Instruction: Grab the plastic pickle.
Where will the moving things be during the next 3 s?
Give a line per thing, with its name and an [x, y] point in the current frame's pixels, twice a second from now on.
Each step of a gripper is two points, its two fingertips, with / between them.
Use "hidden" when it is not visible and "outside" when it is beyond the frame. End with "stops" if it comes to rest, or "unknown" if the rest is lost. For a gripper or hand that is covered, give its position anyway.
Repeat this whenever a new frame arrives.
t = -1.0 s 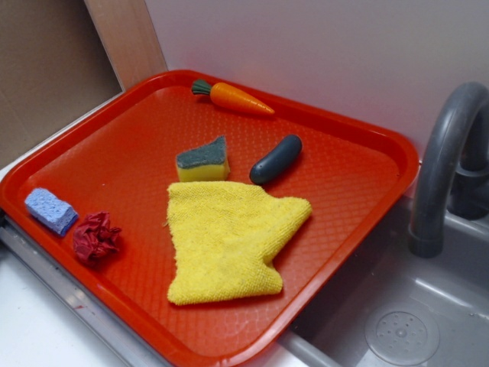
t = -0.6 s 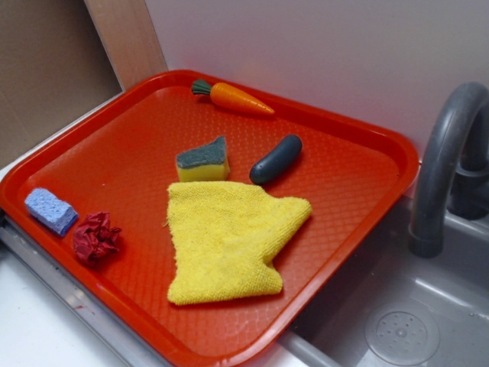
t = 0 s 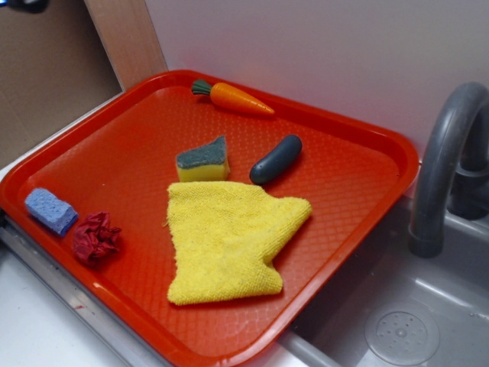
dark green plastic pickle: [277, 161] [277, 161] [280, 162] [289, 165] [287, 169] [211, 106] [99, 0]
robot's right gripper: [18, 4]/[51, 10] [147, 32]/[194, 38] [228, 106]/[275, 123] [271, 167]/[313, 193] [283, 175]/[311, 195] [222, 119]/[245, 134] outside

